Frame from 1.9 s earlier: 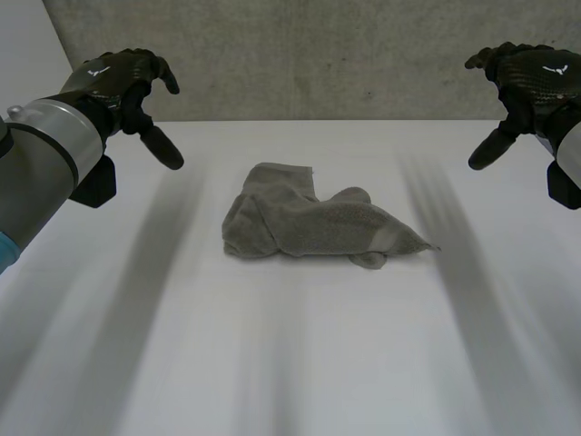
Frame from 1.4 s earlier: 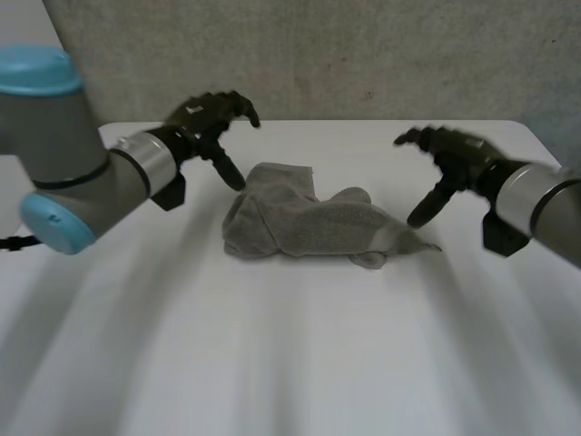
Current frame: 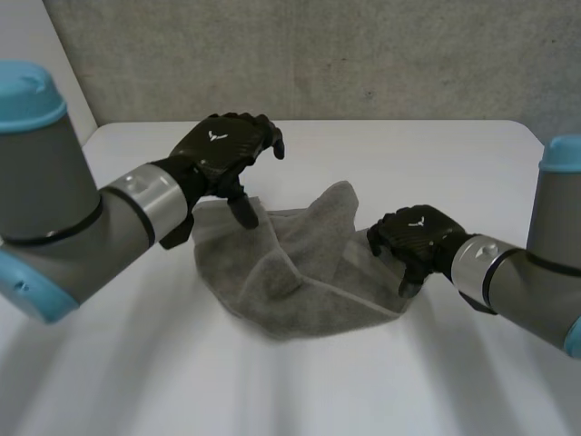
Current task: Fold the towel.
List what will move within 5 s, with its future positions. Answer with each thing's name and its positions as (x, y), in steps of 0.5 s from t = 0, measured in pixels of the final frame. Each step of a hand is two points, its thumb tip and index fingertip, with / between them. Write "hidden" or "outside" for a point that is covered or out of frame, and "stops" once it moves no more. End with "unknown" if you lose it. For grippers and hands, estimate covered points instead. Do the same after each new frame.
gray towel: (299, 264) (301, 264) (298, 258) (296, 259) (293, 238) (300, 208) (296, 219) (281, 246) (282, 246) (283, 245) (285, 230)
left robot hand: (251, 224)/(281, 156) (244, 270)/(284, 225) (227, 260)/(261, 233) (200, 285)/(226, 260) (193, 257)/(214, 229) (202, 213)/(218, 188) (207, 233)/(229, 190) (208, 259)/(242, 209) (210, 258)/(240, 224) (208, 256)/(233, 237) (151, 237)/(174, 213)
right robot hand: (404, 294)/(375, 253) (390, 322)/(368, 280) (382, 298)/(363, 272) (373, 310)/(346, 266) (373, 248)/(349, 210) (382, 201)/(363, 176) (390, 257)/(369, 229) (391, 313)/(366, 284) (390, 320)/(364, 290) (390, 323)/(364, 292) (413, 244)/(389, 219)

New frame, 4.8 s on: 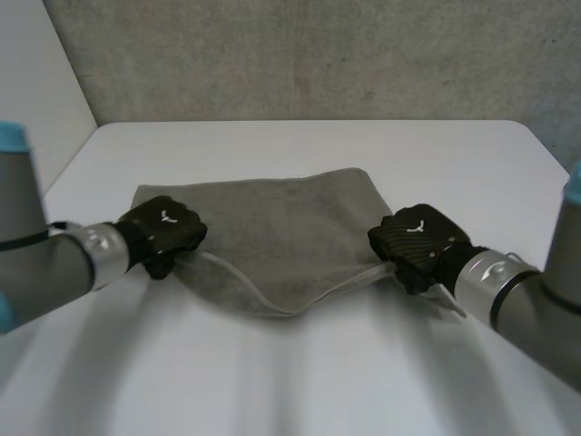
gray towel: (281, 238) (291, 219) (272, 54) (297, 228) (286, 223) (292, 224) (286, 169) (280, 113) (278, 86) (290, 173) (292, 214)
left robot hand: (165, 273)/(192, 249) (130, 183)/(147, 158) outside (169, 273)/(186, 249) (133, 253)/(146, 228) (135, 228)/(147, 206) outside outside outside (123, 208)/(133, 182) (119, 198)/(133, 170)
right robot hand: (406, 284)/(383, 258) (425, 183)/(397, 161) outside (404, 293)/(375, 268) (422, 285)/(401, 256) (429, 307)/(409, 284) outside outside outside (486, 173)/(469, 150) (482, 172)/(464, 150)

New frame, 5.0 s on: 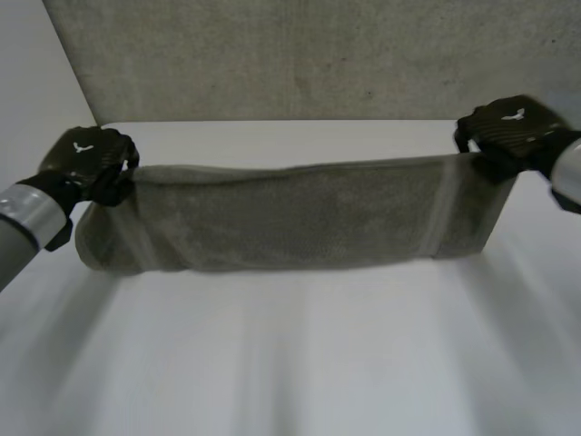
gray towel: (292, 214) (287, 211) (287, 226) (296, 228) (319, 231) (337, 232) (306, 245) stops
left robot hand: (119, 198)/(133, 170) (162, 176)/(172, 156) (148, 198)/(157, 145) (139, 225)/(150, 171) (140, 237)/(151, 182) (141, 241)/(152, 185) (145, 246)/(156, 189) (157, 251)/(169, 193) (166, 245)/(179, 186) (170, 244)/(184, 185) (173, 247)/(187, 188)
right robot hand: (482, 172)/(464, 150) (441, 177)/(425, 154) (435, 185)/(412, 117) (471, 245)/(441, 191) (508, 235)/(489, 205) (405, 165)/(387, 135) (363, 231)/(330, 188) (406, 258)/(378, 216) (381, 260)/(351, 217) (404, 288)/(377, 230) (400, 280)/(380, 239)

